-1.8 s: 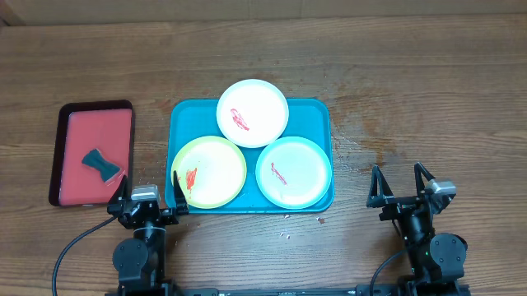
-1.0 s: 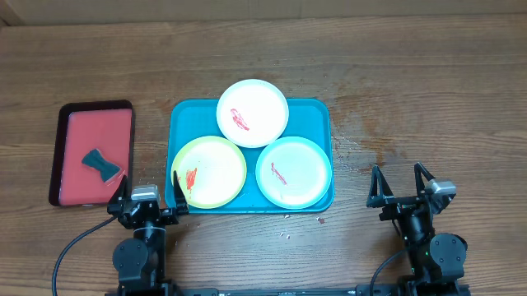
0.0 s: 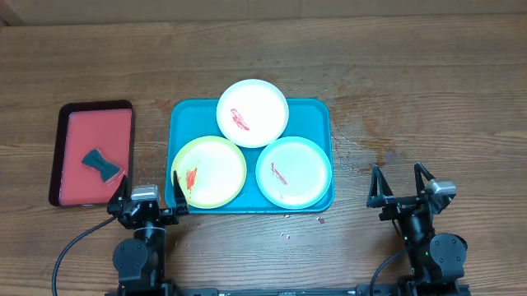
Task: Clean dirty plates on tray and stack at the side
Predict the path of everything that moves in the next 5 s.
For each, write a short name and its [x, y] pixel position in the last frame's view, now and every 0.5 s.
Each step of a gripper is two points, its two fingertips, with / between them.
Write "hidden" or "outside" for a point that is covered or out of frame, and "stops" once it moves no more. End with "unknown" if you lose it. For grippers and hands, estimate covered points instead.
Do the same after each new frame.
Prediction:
robot's left gripper: [127, 177]/[173, 173] [174, 176]/[197, 176] [156, 168]/[186, 176] [115, 152]/[160, 134] [75, 132]/[115, 105] [67, 170]/[92, 137] [84, 172]/[101, 150] [97, 161]/[98, 160] [96, 190]/[121, 161] [110, 179]/[111, 178] [92, 181]/[116, 152]

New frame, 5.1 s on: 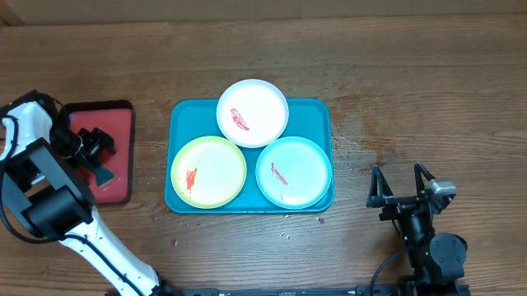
dark green sponge: [96, 168] [96, 164] [95, 166] [97, 166] [97, 168] [98, 170] [96, 170] [95, 168] [95, 164] [82, 150] [69, 139]
robot's left gripper: [89, 179]/[113, 150] [89, 168]/[107, 146] [108, 173]/[108, 172] [96, 183]/[118, 157] [103, 176]/[112, 165] [102, 176]/[112, 165] [101, 194]/[122, 169] [97, 187]/[120, 161] [97, 162]/[99, 160] [88, 152]/[88, 152] [75, 137]/[75, 137]

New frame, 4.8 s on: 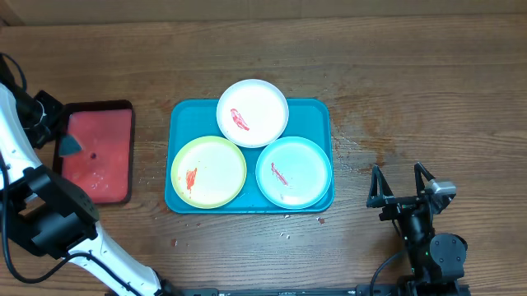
dark green sponge: [65, 137] [78, 142] [89, 147] [128, 138] [201, 161] [215, 166] stops
robot's left gripper: [64, 131]/[64, 131] [80, 134]/[80, 134] [88, 141]/[88, 141] [119, 119]/[119, 119] [215, 158]/[215, 158] [200, 164]/[226, 158] [121, 130]/[164, 108] [106, 149]/[150, 124] stops
robot's right gripper: [373, 168]/[414, 165] [373, 168]/[414, 165] [373, 168]/[414, 165] [373, 168]/[414, 165] [373, 168]/[414, 165] [373, 168]/[414, 165] [372, 168]/[414, 165] [397, 222]/[417, 175] [398, 155]/[448, 147] [315, 128]/[345, 128] [254, 148]/[271, 149]

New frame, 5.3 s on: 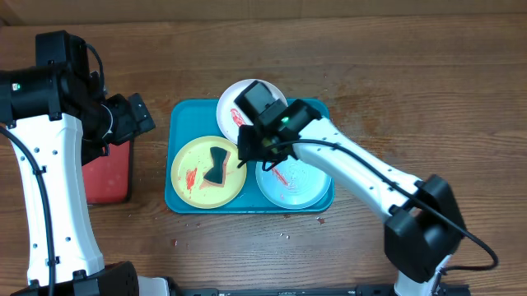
dark green sponge: [216, 166] [216, 166] [216, 166] [216, 166] [215, 166] [214, 168] [211, 169] [202, 171] [182, 173] [201, 175] [183, 186]
robot's left gripper: [106, 151]/[150, 126] [107, 151]/[151, 126] [109, 151]/[152, 127] [128, 146]/[161, 129] [177, 150]/[199, 144] [195, 156]/[210, 152] [213, 168]/[226, 165] [200, 169]/[200, 169] [183, 168]/[184, 168] [204, 174]/[205, 174] [174, 187]/[174, 187]
robot's right gripper: [241, 152]/[258, 153] [239, 159]/[255, 158] [238, 160]/[252, 159] [242, 170]/[250, 169] [245, 172]/[246, 172] stops

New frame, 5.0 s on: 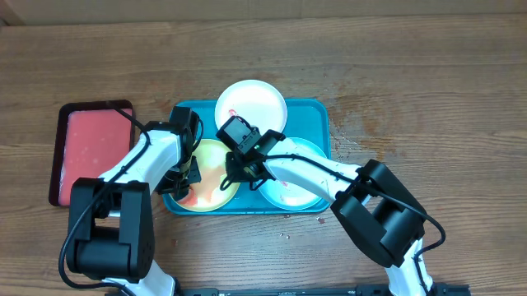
dark green sponge: [182, 187] [150, 168] [100, 159] [93, 162] [86, 166] stops
yellow plate: [203, 175] [208, 166] [215, 141] [210, 141] [205, 142] [225, 133] [323, 103] [376, 114] [378, 118] stops
robot's left gripper: [173, 187]/[173, 187] [163, 138]/[163, 138] [99, 153]/[99, 153] [80, 162]/[80, 162] stops
robot's right gripper: [243, 172]/[243, 172] [243, 167]/[243, 167] [253, 128]/[253, 128] [229, 125]/[229, 125] [222, 121]/[222, 121] [254, 118]/[254, 118] [370, 111]/[370, 111] [410, 128]/[416, 131] [382, 100]/[401, 108] [291, 93]/[314, 88] [271, 104]/[289, 96]

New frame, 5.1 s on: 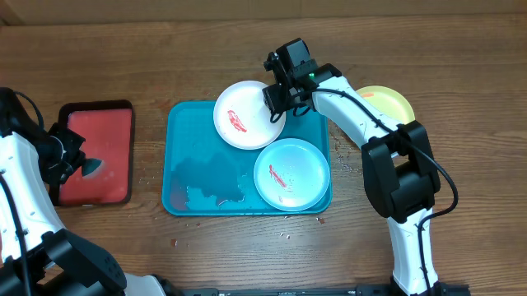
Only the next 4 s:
dark green sponge: [84, 164] [84, 164] [84, 164] [94, 159] [108, 154] [153, 145] [197, 145] [210, 154] [197, 154]
white plate: [249, 115] [241, 121] [223, 137] [218, 141] [217, 142] [215, 149] [213, 155] [212, 158] [211, 160]
robot's left gripper: [82, 159]/[82, 159] [82, 158]/[82, 158] [82, 158]/[82, 158] [85, 157]/[85, 157] [97, 150]/[97, 150] [148, 131]/[149, 131] [208, 134]/[209, 134] [217, 154]/[217, 153] [178, 167]/[179, 167]
robot's right gripper: [270, 104]/[288, 96] [272, 115]/[278, 113] [252, 140]/[256, 138] [249, 121]/[260, 117] [249, 130]/[257, 126] [256, 146]/[256, 146] [251, 154]/[251, 154] stops

